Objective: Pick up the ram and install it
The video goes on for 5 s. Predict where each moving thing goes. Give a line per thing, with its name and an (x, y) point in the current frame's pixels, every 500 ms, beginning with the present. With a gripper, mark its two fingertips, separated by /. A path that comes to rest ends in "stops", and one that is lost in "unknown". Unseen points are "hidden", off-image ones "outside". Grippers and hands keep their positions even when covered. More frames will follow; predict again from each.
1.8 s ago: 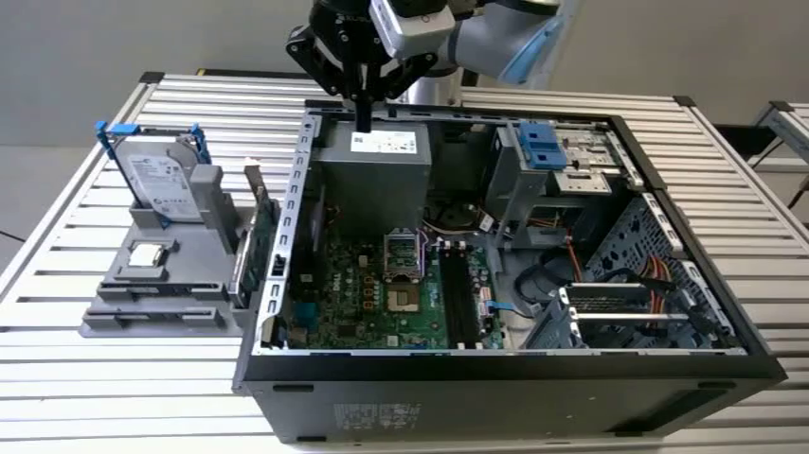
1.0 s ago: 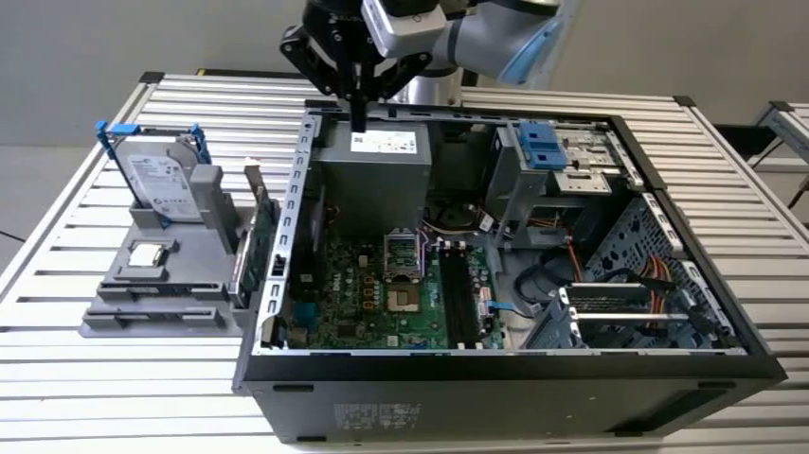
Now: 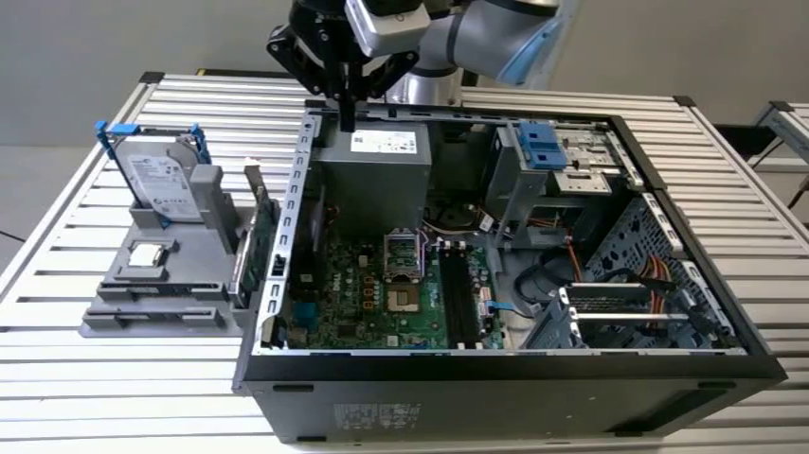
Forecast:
gripper: (350, 127)/(350, 127) (344, 127)/(344, 127) (339, 126)/(339, 126) (335, 126)/(335, 126) (330, 126)/(330, 126) (327, 126)/(327, 126) (323, 126)/(323, 126) (318, 126)/(318, 126) (314, 126)/(314, 126) (310, 126)/(310, 126) (306, 125)/(306, 125)

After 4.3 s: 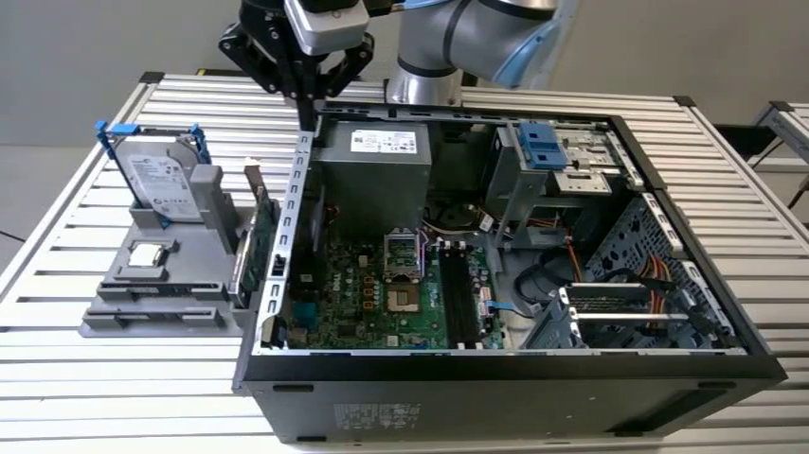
gripper: (312, 126)/(312, 126) (308, 125)/(308, 125) (303, 125)/(303, 125) (299, 125)/(299, 125) (295, 125)/(295, 125) (291, 125)/(291, 125) (287, 125)/(287, 125) (283, 125)/(283, 125) (278, 125)/(278, 125) (274, 124)/(274, 124) (270, 124)/(270, 124)

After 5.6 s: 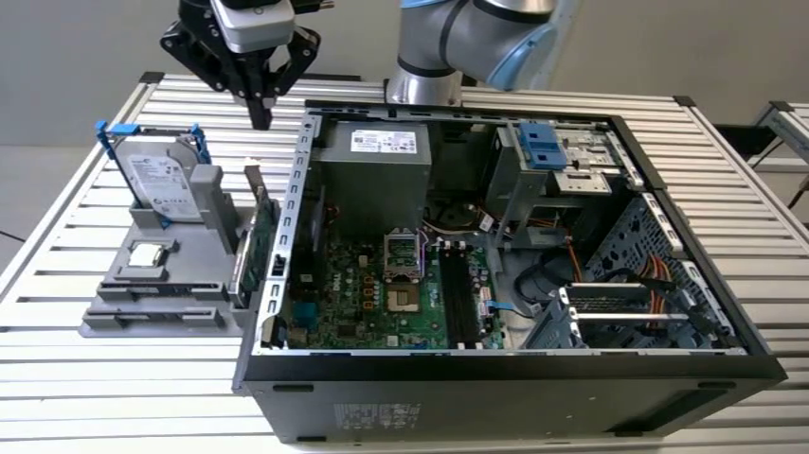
gripper: (265, 124)/(265, 124) (261, 124)/(261, 124) (257, 124)/(257, 124) (252, 124)/(252, 124) (247, 124)/(247, 124) (243, 123)/(243, 123) (238, 123)/(238, 123) (234, 123)/(234, 123) (230, 123)/(230, 123) (226, 123)/(226, 123) (222, 123)/(222, 123)

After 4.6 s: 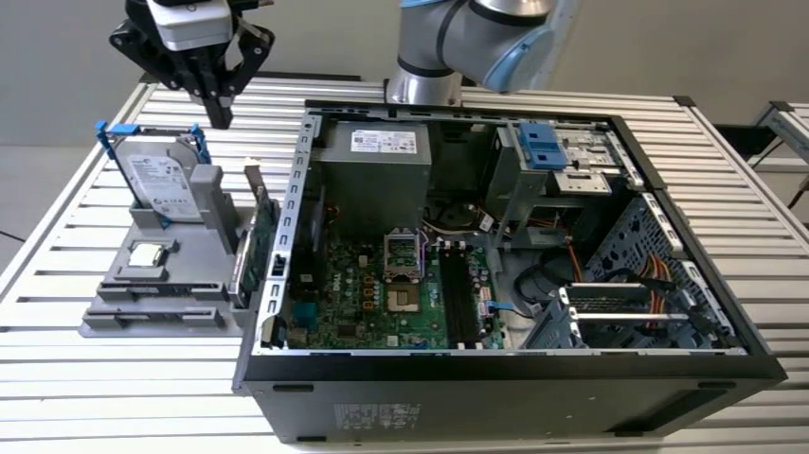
gripper: (225, 123)/(225, 123) (221, 123)/(221, 123) (217, 123)/(217, 123) (212, 123)/(212, 123) (207, 122)/(207, 122) (202, 122)/(202, 122) (197, 122)/(197, 122) (192, 122)/(192, 122) (187, 122)/(187, 122) (182, 122)/(182, 122) (178, 121)/(178, 121)

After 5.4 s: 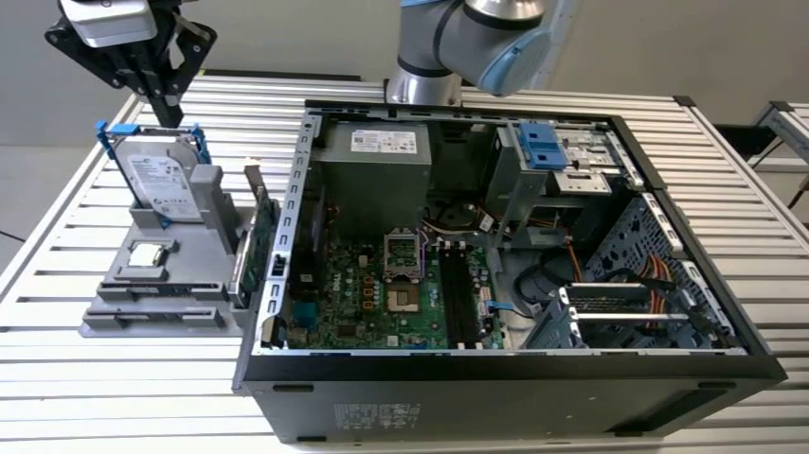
gripper: (174, 121)/(174, 121) (170, 121)/(170, 121) (165, 121)/(165, 121) (161, 121)/(161, 121) (157, 121)/(157, 121) (153, 121)/(153, 121) (149, 121)/(149, 121) (145, 120)/(145, 120) (141, 120)/(141, 120) (137, 120)/(137, 120) (133, 120)/(133, 120)

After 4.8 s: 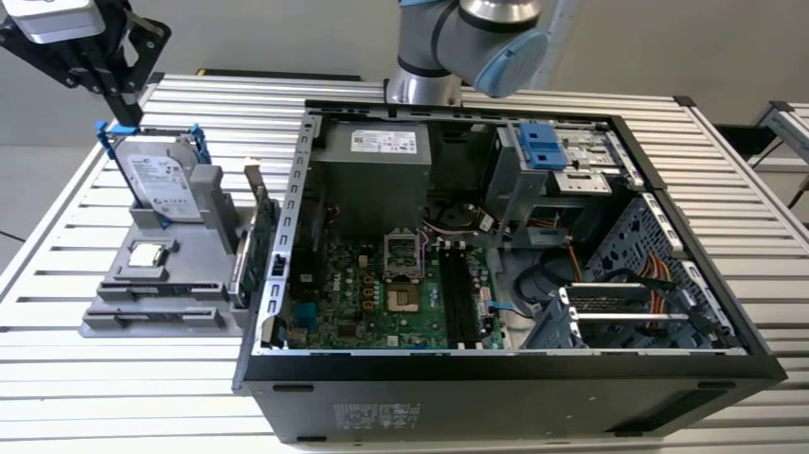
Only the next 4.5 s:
gripper: (134, 120)/(134, 120) (130, 120)/(130, 120) (126, 120)/(126, 120) (122, 120)/(122, 120) (120, 120)/(120, 120) (119, 120)/(119, 120) (118, 122)/(118, 122) (116, 124)/(116, 124) (115, 127)/(115, 127) (113, 130)/(113, 130)

